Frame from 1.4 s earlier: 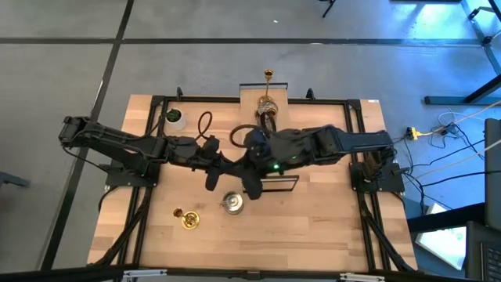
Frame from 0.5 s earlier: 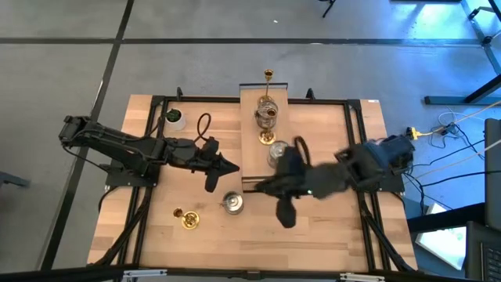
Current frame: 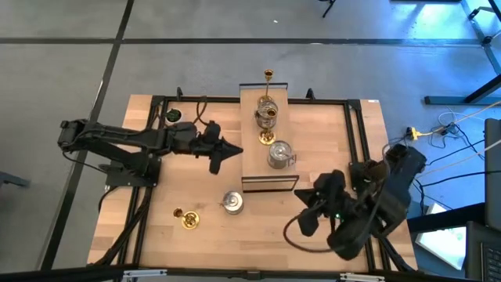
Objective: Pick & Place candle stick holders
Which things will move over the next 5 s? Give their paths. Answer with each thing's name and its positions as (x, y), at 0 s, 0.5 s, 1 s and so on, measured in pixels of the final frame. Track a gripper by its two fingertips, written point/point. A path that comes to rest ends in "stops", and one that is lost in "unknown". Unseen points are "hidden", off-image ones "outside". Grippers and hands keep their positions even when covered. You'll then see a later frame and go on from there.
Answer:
robot's left gripper: (243, 151)/(243, 151) (253, 146)/(253, 146) (252, 134)/(253, 134) (255, 136)/(255, 136) (263, 138)/(263, 138) (272, 136)/(272, 136) (273, 139)/(273, 139) (273, 146)/(273, 146) (272, 152)/(272, 152) (269, 153)/(269, 153) (260, 158)/(260, 158)
robot's right gripper: (295, 190)/(295, 190) (303, 189)/(303, 189) (311, 176)/(312, 176) (297, 178)/(297, 178) (291, 168)/(291, 168) (289, 167)/(289, 167) (288, 166)/(288, 166) (288, 163)/(288, 163) (289, 157)/(289, 157) (288, 157)/(288, 157) (290, 164)/(290, 164)

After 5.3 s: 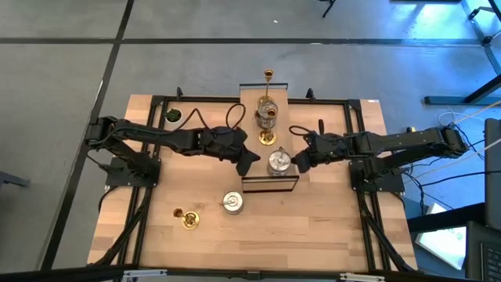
glass french press with silver lid: (279, 163) (277, 163) (274, 163) (273, 163) (273, 162) (272, 160) (272, 156) (272, 153) stops
robot's left gripper: (260, 158)/(260, 158) (260, 163)/(260, 163) (260, 165)/(260, 165) (260, 164)/(260, 164) (263, 170)/(263, 171) (264, 170)/(264, 170) (264, 165)/(264, 165) (263, 161)/(263, 161) (262, 161)/(262, 161) stops
robot's right gripper: (289, 161)/(289, 161) (287, 166)/(287, 166) (285, 167)/(285, 167) (284, 165)/(284, 165) (284, 166)/(284, 166) (283, 161)/(283, 161) (282, 161)/(282, 161) (284, 157)/(284, 157) (283, 153)/(283, 153) stops

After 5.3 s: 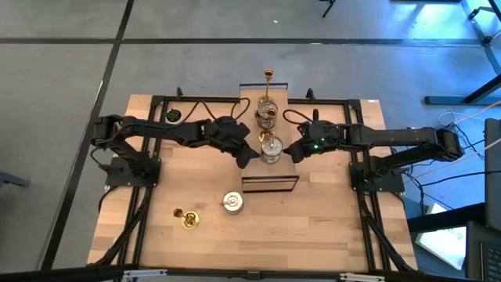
robot's left gripper: (260, 156)/(260, 156) (257, 153)/(257, 153) (248, 142)/(248, 142) (241, 159)/(241, 159) (237, 177)/(237, 177) (231, 185)/(231, 185) (233, 183)/(233, 183) (233, 181)/(233, 181) (234, 181)/(234, 181) stops
robot's right gripper: (283, 151)/(283, 151) (292, 136)/(292, 136) (294, 131)/(294, 131) (299, 151)/(299, 151) (287, 171)/(287, 171) (277, 190)/(277, 190) (274, 188)/(274, 188) (273, 186)/(273, 186) (272, 182)/(272, 182) (272, 176)/(273, 176) (273, 171)/(273, 171)

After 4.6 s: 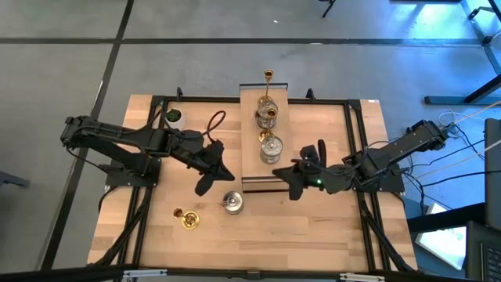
robot's left gripper: (234, 179)/(234, 179) (231, 182)/(231, 182) (219, 185)/(219, 186) (211, 188)/(211, 188) (216, 188)/(216, 188) (214, 193)/(214, 193) (212, 188)/(211, 192) (214, 183)/(214, 195) (215, 193)/(214, 206) (221, 194)/(219, 207) (227, 200)/(225, 213)
robot's right gripper: (273, 172)/(273, 172) (272, 175)/(272, 175) (268, 207)/(269, 207) (270, 224)/(270, 224) (270, 223)/(270, 223) (275, 226)/(275, 226) (273, 229)/(274, 229) (268, 234)/(269, 233) (267, 230)/(269, 226) (257, 231)/(264, 219) (245, 221)/(253, 210)

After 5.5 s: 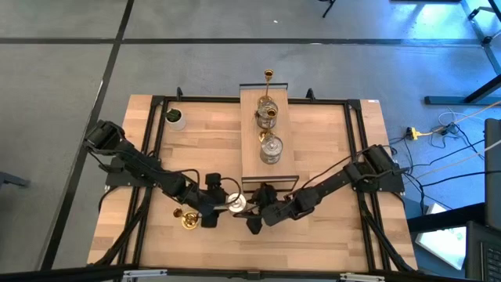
robot's left gripper: (229, 196)/(228, 210) (227, 204)/(225, 218) (229, 209)/(226, 222) (223, 201)/(221, 214) (213, 194)/(211, 207) (218, 179)/(218, 192) (217, 181)/(218, 191) (217, 171)/(217, 182) (207, 187)/(200, 197) (211, 177)/(207, 188) (211, 178)/(206, 190)
robot's right gripper: (240, 213)/(247, 202) (234, 221)/(240, 209) (233, 224)/(241, 211) (233, 223)/(240, 210) (233, 223)/(241, 210) (233, 222)/(241, 209) (240, 217)/(249, 204) (248, 209)/(259, 199) (258, 207)/(266, 202) (245, 224)/(252, 220) (243, 225)/(249, 209)

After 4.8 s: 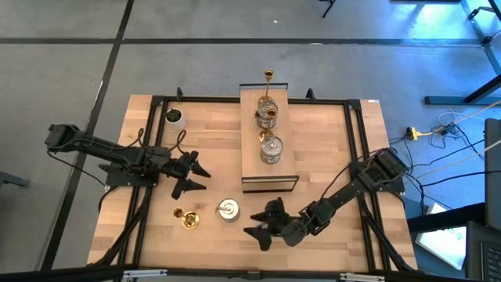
glass french press with silver lid: (229, 210) (229, 210) (229, 210) (229, 210) (229, 210) (229, 210) (229, 210) (229, 210) (229, 210) (229, 214) (234, 219)
robot's left gripper: (211, 178)/(207, 188) (212, 179)/(207, 191) (212, 181)/(208, 192) (211, 186)/(205, 197) (210, 191)/(203, 202) (217, 189)/(211, 201) (219, 189)/(213, 202) (223, 196)/(214, 213) (229, 198)/(219, 216) (233, 204)/(223, 222) (238, 209)/(227, 226)
robot's right gripper: (244, 229)/(251, 218) (241, 216)/(248, 200) (237, 211)/(245, 197) (237, 225)/(243, 210) stops

